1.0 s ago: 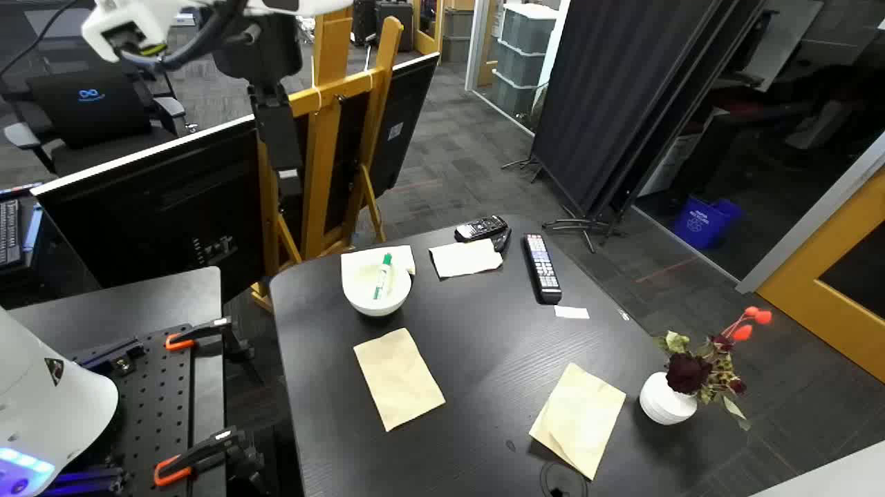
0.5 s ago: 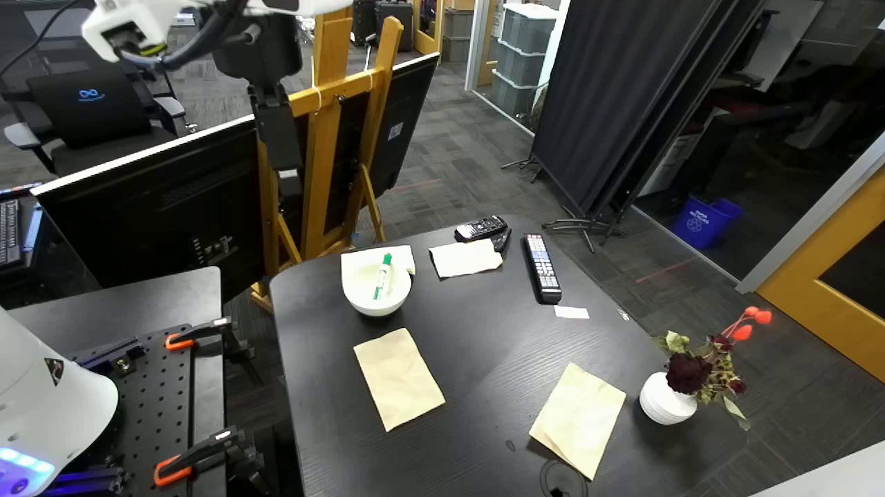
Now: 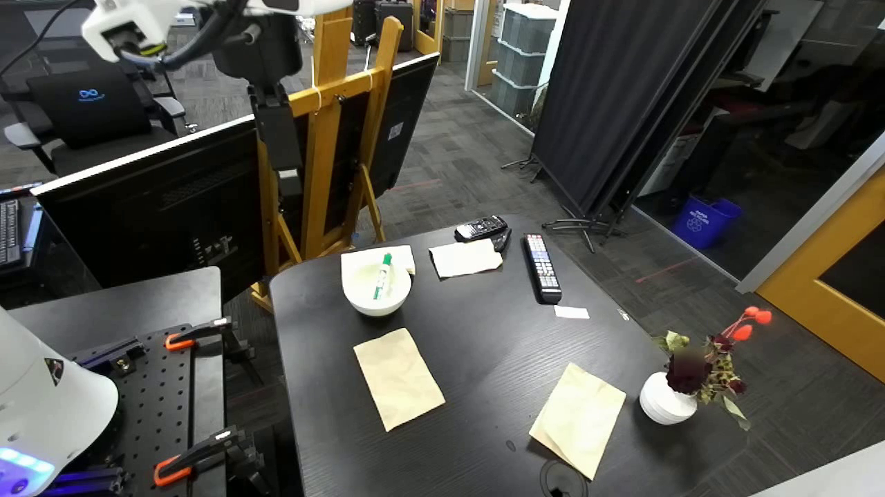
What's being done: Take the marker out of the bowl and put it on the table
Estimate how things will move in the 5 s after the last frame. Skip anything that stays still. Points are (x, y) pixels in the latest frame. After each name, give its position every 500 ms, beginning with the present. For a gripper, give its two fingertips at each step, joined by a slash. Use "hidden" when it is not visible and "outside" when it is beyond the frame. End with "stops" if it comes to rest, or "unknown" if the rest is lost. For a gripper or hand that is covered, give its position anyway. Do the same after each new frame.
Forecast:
gripper: (296, 191)/(281, 153) (311, 193)/(291, 157) (342, 210)/(311, 176) (341, 220)/(310, 187) (351, 226)/(317, 200) (362, 246)/(322, 228) (379, 262)/(338, 247) (391, 272)/(352, 258) (398, 284)/(366, 271) (400, 287)/(372, 276) (389, 284)/(381, 281)

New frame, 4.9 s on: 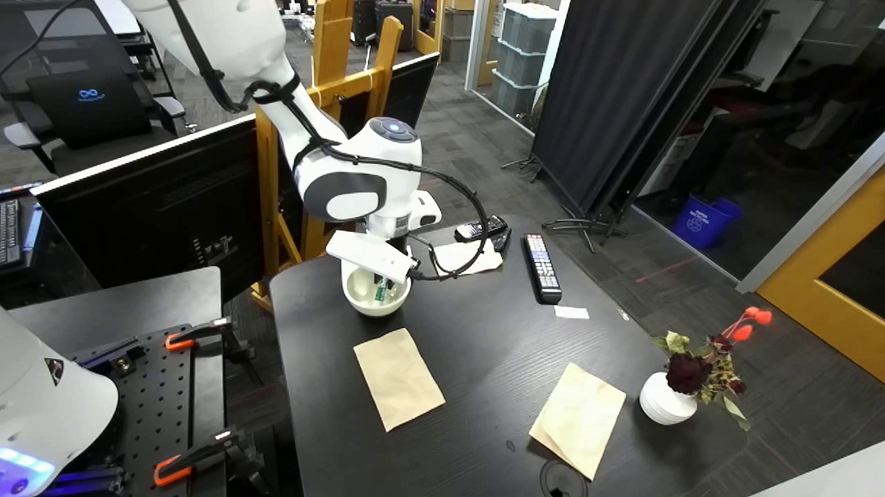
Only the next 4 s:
green and white marker: (384, 280) (387, 269) (407, 239) (426, 281) (432, 322) (438, 334) (444, 341) (450, 348) (454, 352)
gripper: (392, 286)/(379, 280) (393, 272)/(385, 269) (414, 240)/(406, 236) (437, 280)/(430, 274) (439, 331)/(434, 323) (442, 340)/(437, 332) (458, 345)/(451, 333) (467, 353)/(449, 320) (465, 351)/(446, 314)

